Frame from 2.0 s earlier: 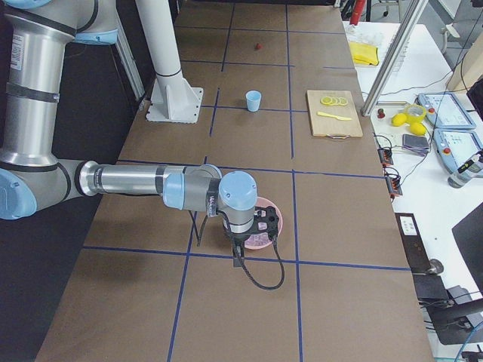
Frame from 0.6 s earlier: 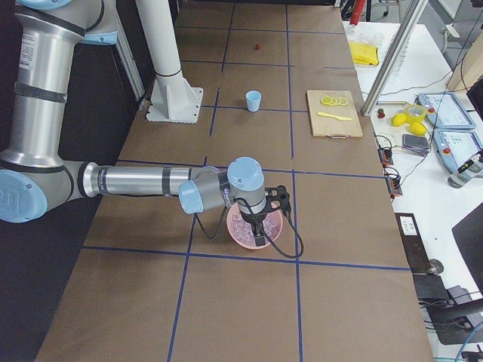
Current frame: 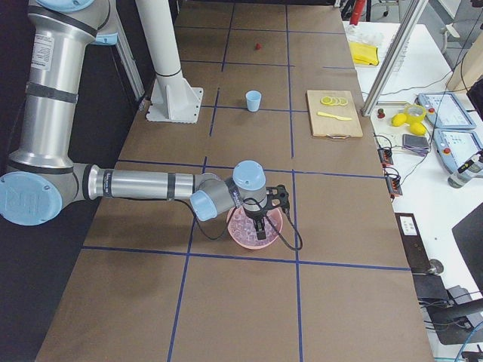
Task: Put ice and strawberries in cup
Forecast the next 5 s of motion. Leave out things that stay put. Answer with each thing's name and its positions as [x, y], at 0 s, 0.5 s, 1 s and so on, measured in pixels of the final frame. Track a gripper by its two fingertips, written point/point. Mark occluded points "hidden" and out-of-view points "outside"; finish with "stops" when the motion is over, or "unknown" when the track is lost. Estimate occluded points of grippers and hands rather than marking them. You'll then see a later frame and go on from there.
clear ice cube: hidden hidden hidden [266, 231] [266, 231] [266, 228] [267, 219] [269, 198] [270, 176] [265, 143] [261, 111]
robot's right gripper: [258, 212]/[262, 235] [262, 212]/[267, 233] [263, 209]/[267, 229] [262, 212]/[266, 230] [261, 214]/[265, 230] [262, 219]/[263, 225] [267, 215]/[269, 222] [272, 199]/[273, 205] [270, 169]/[272, 175] [274, 136]/[276, 141] [263, 106]/[264, 110]

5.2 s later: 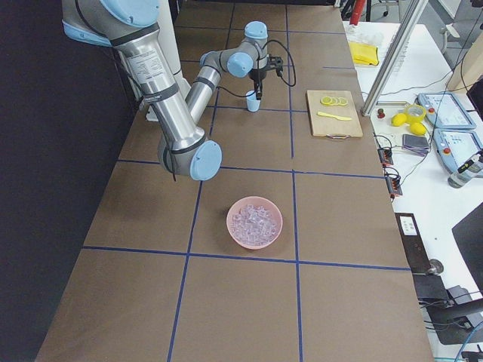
clear ice cube: [259, 99] [255, 88] hidden hidden hidden hidden hidden hidden hidden hidden hidden
robot's right gripper: [259, 97]/[259, 101] [256, 84]/[256, 88] [256, 87]/[256, 90] [255, 86]/[255, 92] [256, 80]/[256, 91] [261, 92]/[263, 104] [266, 125]/[272, 140] [257, 169]/[266, 187] [253, 189]/[261, 209] [254, 200]/[262, 220] [252, 203]/[259, 222]

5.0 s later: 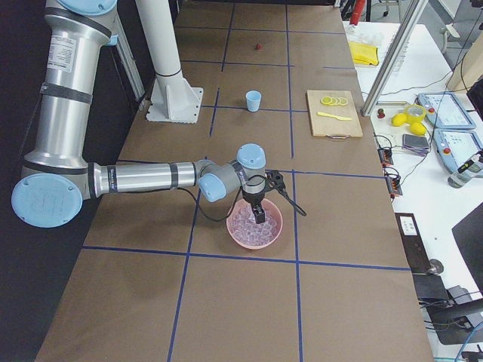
clear ice cube: [258, 219] [258, 219] [258, 219] [259, 214] [265, 193] [274, 155] [269, 122] [261, 99] [257, 92] [256, 90] [254, 89]
robot's right gripper: [252, 203]/[259, 222] [251, 206]/[258, 223] [253, 212]/[256, 219] [255, 209]/[258, 216] [261, 187]/[264, 194] [272, 149]/[274, 156] [268, 117]/[268, 123] [261, 94]/[261, 98] [258, 82]/[257, 87] [255, 85]/[255, 89] [256, 80]/[254, 90]

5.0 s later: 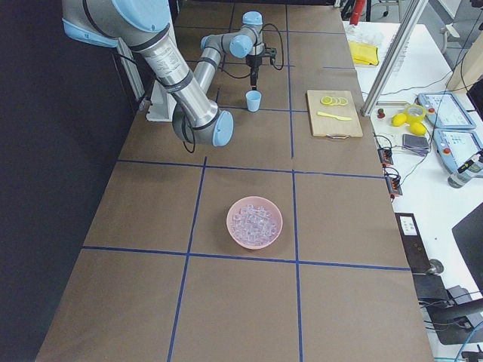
robot's right gripper: [256, 80]/[254, 90] [257, 78]/[255, 89] [256, 92]/[257, 104] [256, 119]/[262, 133] [254, 156]/[262, 174] [246, 183]/[256, 203] [247, 200]/[256, 221] [250, 211]/[258, 232] [247, 213]/[254, 233] [245, 215]/[252, 234] [245, 218]/[251, 234]

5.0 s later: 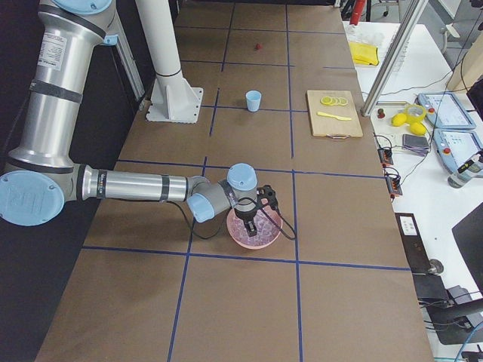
clear ice cube: [253, 235] [252, 231] [260, 201] [264, 164] [263, 123] [261, 92] [256, 92] [253, 91] hidden hidden hidden
robot's right gripper: [245, 218]/[251, 234] [247, 222]/[250, 229] [255, 201]/[257, 208] [267, 156]/[268, 162] [266, 108]/[266, 113] [262, 85]/[262, 90] [255, 87]/[254, 90] [253, 88]/[253, 92] [254, 82]/[253, 93] [262, 82]/[261, 93] [275, 95]/[277, 107]

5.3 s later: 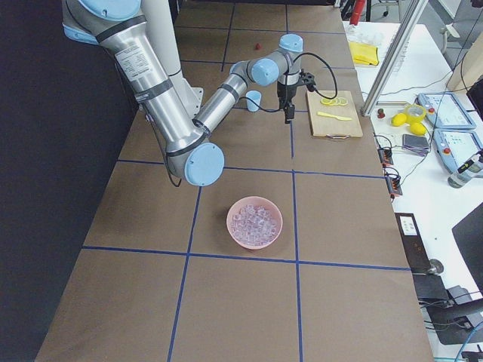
robot's left gripper: outside outside/[269, 0] outside/[268, 1] outside/[269, 2] [274, 3]/[271, 9] [270, 12]/[268, 19] [267, 21]/[264, 29] [266, 35]/[264, 42] [264, 41]/[261, 48] [263, 44]/[261, 51] [261, 48]/[259, 54]
robot's right gripper: [281, 110]/[287, 123] [280, 151]/[291, 168] [257, 203]/[265, 227] [237, 228]/[239, 255] stops

